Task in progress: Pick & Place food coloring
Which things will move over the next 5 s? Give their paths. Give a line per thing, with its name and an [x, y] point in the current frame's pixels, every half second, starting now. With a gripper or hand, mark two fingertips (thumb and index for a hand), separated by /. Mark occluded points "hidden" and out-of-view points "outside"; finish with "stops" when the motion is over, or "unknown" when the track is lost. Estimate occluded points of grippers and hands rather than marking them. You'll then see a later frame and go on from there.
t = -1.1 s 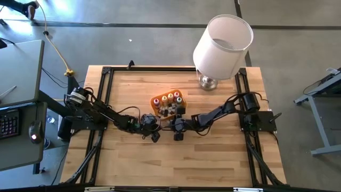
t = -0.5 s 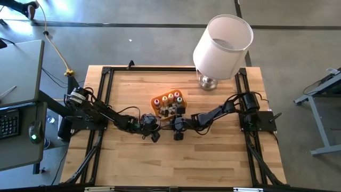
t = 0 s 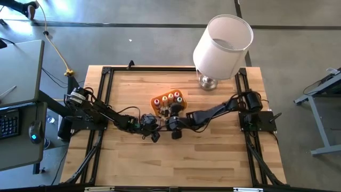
small dark-capped food coloring bottle: [159, 129] [160, 116] stops
robot's left gripper: [160, 126]/[161, 128] [160, 127]/[161, 128] [159, 125]/[160, 127] [140, 109]/[141, 112] [126, 110]/[126, 113] [135, 118]/[134, 121] [136, 119]/[136, 122] stops
robot's right gripper: [167, 121]/[167, 119] [168, 110]/[168, 108] [168, 110]/[168, 107] [169, 107]/[169, 103] [192, 99]/[194, 94] [206, 106]/[207, 100] [213, 107]/[213, 102] stops

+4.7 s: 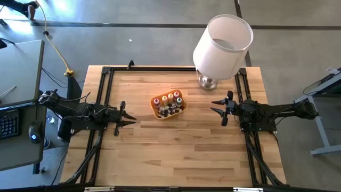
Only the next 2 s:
gloved human hand: outside [3, 178]/[9, 172] [16, 136]/[22, 127] [27, 127]/[34, 124] [28, 126]/[35, 124]

